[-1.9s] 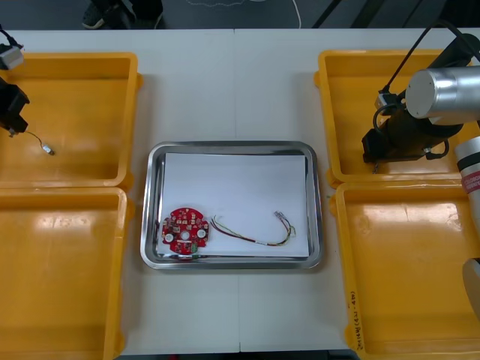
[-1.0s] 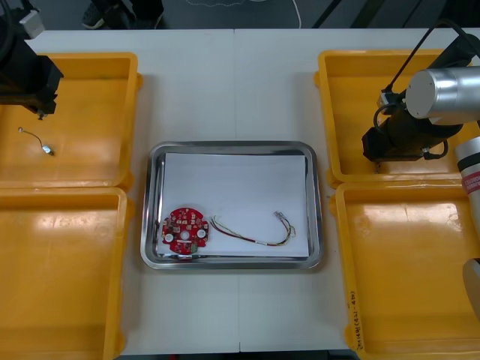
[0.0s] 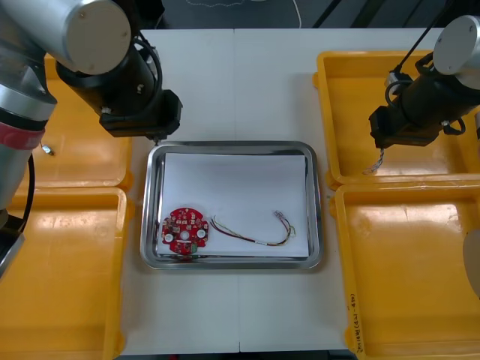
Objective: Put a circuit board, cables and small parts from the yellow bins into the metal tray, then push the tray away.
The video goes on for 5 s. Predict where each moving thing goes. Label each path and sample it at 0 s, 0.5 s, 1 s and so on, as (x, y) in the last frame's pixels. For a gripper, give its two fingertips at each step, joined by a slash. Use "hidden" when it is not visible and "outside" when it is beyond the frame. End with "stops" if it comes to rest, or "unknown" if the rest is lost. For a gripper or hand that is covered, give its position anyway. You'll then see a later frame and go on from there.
small white connector with wire: (155, 139) (168, 157) (176, 171) (176, 177) stops
twisted black and white cable: (380, 139) (374, 125) (366, 118) (357, 123) (350, 128) (343, 131) (323, 139) (309, 149) (292, 160) (276, 171) (264, 181)
robot's left gripper: (167, 138)/(160, 138) (183, 171)/(177, 171) (187, 169)/(181, 169) (185, 178)/(180, 177) (196, 180)/(173, 178) (184, 161)/(159, 160) (173, 123)/(146, 123) (107, 101)/(78, 103) (52, 107)/(22, 108) (38, 108)/(11, 114) (38, 132)/(13, 139)
robot's right gripper: (375, 146)/(376, 146) (368, 129)/(369, 129) (363, 113)/(364, 113) (348, 125)/(349, 125) (345, 127)/(346, 127) (340, 129)/(341, 129) (314, 139)/(315, 138) (300, 153)/(300, 152) (288, 159)/(288, 158) (268, 166)/(268, 165) (263, 176)/(263, 176)

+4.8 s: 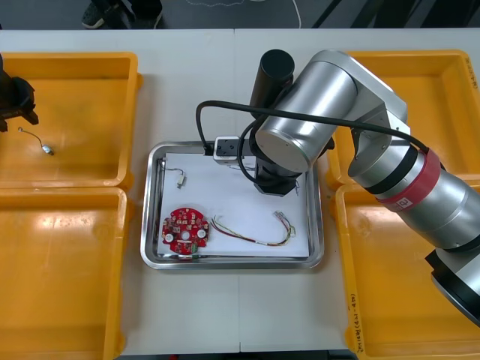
small silver connector with wire: (40, 143) (40, 143) (40, 143) (40, 143) (41, 144) (32, 132) (22, 119) (21, 106) (67, 104) (125, 112) (148, 135)
twisted black and white cable: (265, 178) (261, 185) (256, 192) (252, 196) stops
robot's left gripper: (39, 122)/(13, 128) (47, 137)/(23, 145) (58, 136)/(35, 143) (63, 146)/(41, 153) (66, 147)/(47, 154) (58, 148)/(53, 150) (36, 119)/(31, 120) (31, 103)/(25, 104) (83, 105)/(77, 107) (147, 113)/(141, 114) (183, 137)/(177, 138)
robot's right gripper: (265, 173)/(265, 172) (256, 182)/(256, 181) (250, 191)/(250, 190) (250, 196)/(249, 195) (249, 206)/(248, 185) (264, 197)/(265, 176) (285, 166)/(290, 143) (318, 188)/(330, 168) (360, 208)/(374, 189) (381, 219)/(402, 208) (399, 228)/(422, 221)

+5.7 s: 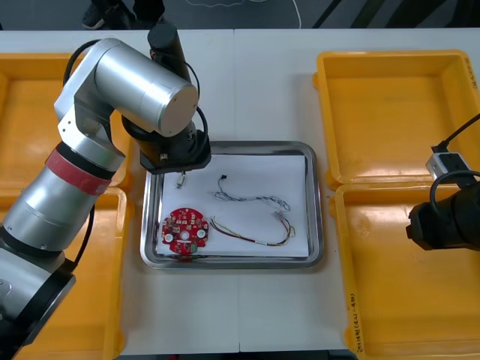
small silver connector with wire: (181, 166) (185, 172) (189, 178) stops
robot's left gripper: (190, 168)/(185, 169) (195, 178)/(190, 178) (196, 181)/(191, 182) (205, 180)/(182, 183) (196, 155)/(170, 159) (187, 122)/(160, 127) (126, 105)/(99, 112) (64, 111)/(36, 112) (40, 151)/(11, 154) (24, 181)/outside (11, 209)/outside
robot's right gripper: (405, 234)/(430, 232) (410, 238)/(435, 238) (408, 239)/(433, 239) (407, 240)/(432, 239) (408, 239)/(433, 239) (407, 239)/(432, 239) (407, 240)/(432, 239) (407, 240)/(432, 240) (406, 241)/(431, 240) (404, 243)/(427, 238) (385, 236)/(403, 223)

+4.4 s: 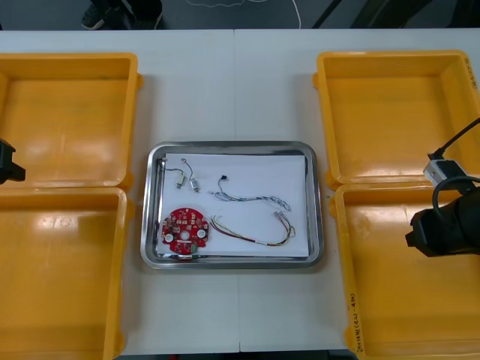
robot's left gripper: (27, 176)/outside (13, 205)/outside (8, 214)/outside stops
robot's right gripper: (404, 242)/(428, 240) (392, 237)/(411, 225) (356, 238)/(371, 221) (325, 247)/(335, 225) (286, 252)/(292, 229) (259, 255)/(262, 231) (239, 267)/(239, 243) (233, 275)/(232, 251) (231, 277)/(230, 253) (232, 268)/(232, 259) (233, 265)/(232, 256)

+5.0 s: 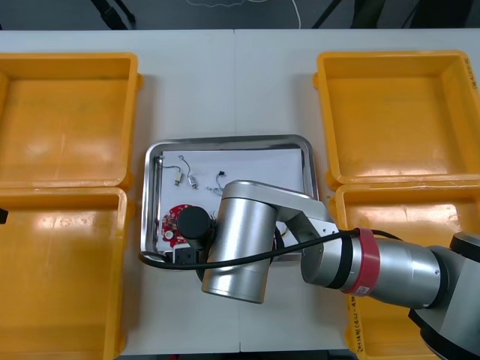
small white connector with wire: (176, 173) (175, 161) (184, 137) (183, 121) (186, 102) (185, 91) (185, 80) (186, 70) (183, 63) (184, 59) (185, 56)
small silver connector with wire: (189, 175) (188, 161) (197, 138) (195, 121) (199, 103) (197, 90) (196, 78) (197, 67) (195, 62) (196, 58) (197, 54)
twisted black and white cable: (248, 191) (246, 178) (253, 156) (251, 139) (252, 119) (250, 107) (249, 95) (249, 85) (247, 77) (247, 73) (248, 71)
metal tray lined with paper: (231, 200) (229, 186) (235, 161) (233, 143) (234, 124) (233, 112) (232, 100) (233, 89) (231, 80) (231, 76) (233, 74)
red circuit board: (185, 227) (184, 213) (190, 186) (190, 167) (191, 146) (191, 134) (190, 122) (191, 110) (189, 102) (191, 98) (193, 95)
multicoloured cable: (253, 228) (251, 212) (257, 187) (255, 168) (255, 148) (254, 136) (252, 123) (253, 112) (250, 104) (251, 100) (252, 97)
robot's right gripper: (233, 265)/(232, 256) (233, 248)/(232, 240) (236, 221)/(236, 214) (237, 199)/(237, 193) (235, 179)/(235, 173) (231, 164)/(231, 158) (233, 150)/(233, 144) (232, 137)/(233, 132) (231, 126)/(231, 121) (234, 120)/(234, 115) (234, 118)/(234, 113)

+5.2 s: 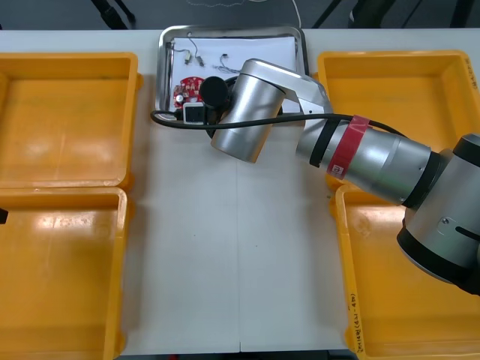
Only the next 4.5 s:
robot's right gripper: (234, 122)/(234, 109) (235, 127)/(233, 104) (234, 131)/(234, 107) (238, 137)/(240, 112) (254, 164)/(264, 139) (301, 179)/(316, 158) (355, 201)/(377, 185) (398, 221)/(424, 211) (423, 231)/(451, 225) (423, 221)/(451, 219)

